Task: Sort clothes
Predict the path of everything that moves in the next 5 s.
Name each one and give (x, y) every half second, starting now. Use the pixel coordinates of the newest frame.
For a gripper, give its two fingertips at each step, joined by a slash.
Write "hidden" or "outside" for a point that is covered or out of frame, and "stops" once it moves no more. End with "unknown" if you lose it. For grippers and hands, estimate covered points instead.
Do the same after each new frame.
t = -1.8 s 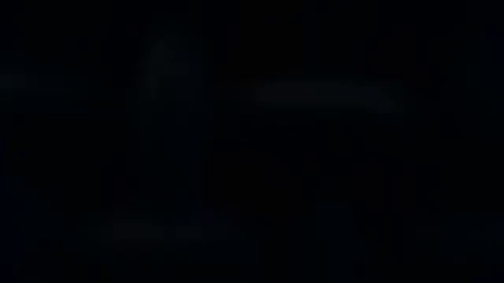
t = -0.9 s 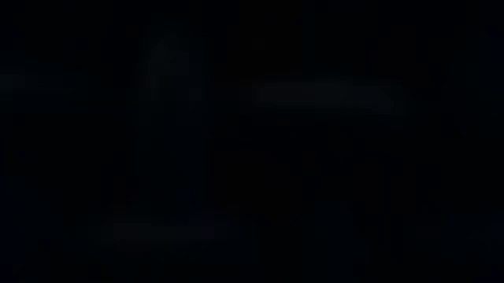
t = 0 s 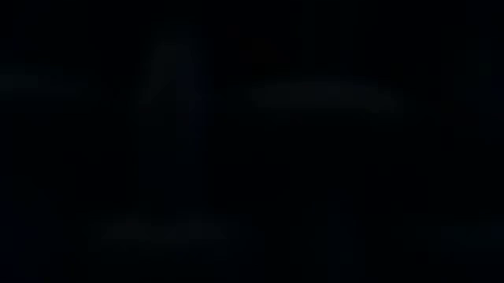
white woven plastic basket: (252, 141) (252, 141) (252, 141) (252, 141) (252, 141) (252, 141) (240, 140) (220, 138) (208, 137) stops

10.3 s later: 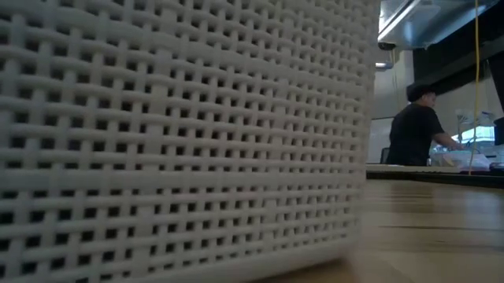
dark garment: hidden hidden hidden hidden hidden hidden (366, 173) (402, 174) (411, 175) (403, 175) (403, 173)
right gripper: outside outside outside outside outside outside (370, 178)/(383, 179) (392, 122)/(400, 129) (378, 161)/(394, 165) (361, 161)/(373, 169) (362, 158)/(372, 164)

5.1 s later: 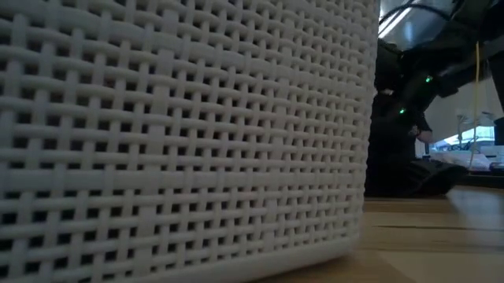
dark garment: (403, 173) (362, 165) hidden hidden hidden hidden hidden hidden hidden hidden hidden

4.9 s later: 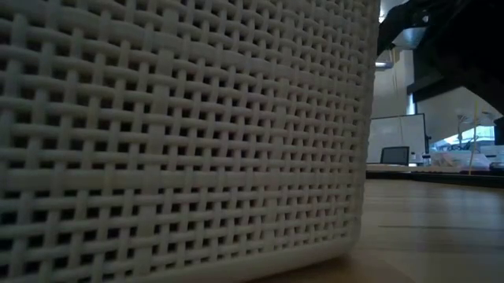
white woven plastic basket: (183, 136) (183, 136) (183, 136) (183, 136) (183, 136) (183, 136) (183, 136) (183, 136) (183, 136) (187, 136) (208, 130)
right gripper: outside (409, 110)/(414, 132) (393, 82)/(420, 107) outside outside outside outside outside outside outside outside

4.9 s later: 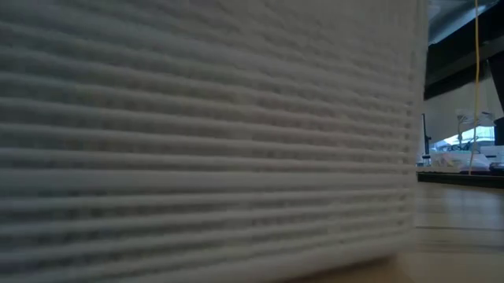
white woven plastic basket: (206, 134) (218, 114) (251, 105) (276, 99) (236, 97) (223, 101) (209, 105) (198, 110) (197, 118) stops
dark garment: hidden hidden hidden hidden hidden hidden hidden (265, 56) (261, 66) stops
left gripper: outside outside outside outside outside outside outside (132, 46)/(138, 41) (152, 61)/(157, 57) (113, 10)/(120, 8) (108, 65)/(116, 64)
right gripper: outside outside outside outside outside outside outside (310, 50)/(313, 60) (317, 34)/(319, 42) (376, 16)/(378, 23) (399, 26)/(403, 33)

